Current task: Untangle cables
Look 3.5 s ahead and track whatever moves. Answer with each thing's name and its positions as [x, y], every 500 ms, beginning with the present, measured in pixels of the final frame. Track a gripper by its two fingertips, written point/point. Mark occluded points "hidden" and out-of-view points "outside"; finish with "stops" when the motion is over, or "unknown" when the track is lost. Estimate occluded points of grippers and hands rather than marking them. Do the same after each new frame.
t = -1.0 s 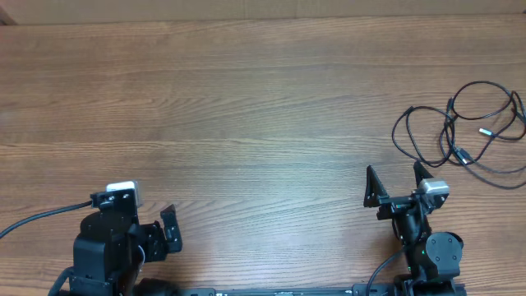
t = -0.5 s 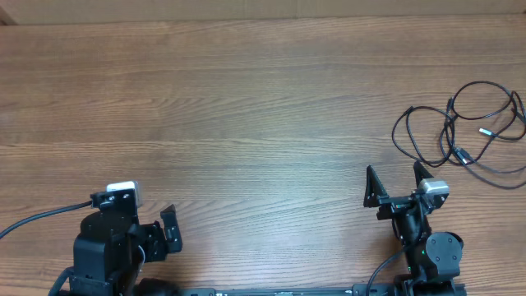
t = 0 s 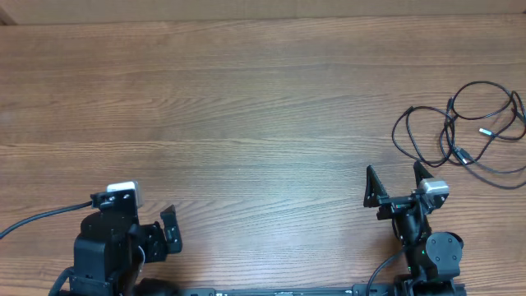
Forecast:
robot's left gripper: [122, 216]/[173, 209] [122, 186]/[169, 177] [135, 164]/[180, 163] [145, 173]/[188, 173] stops

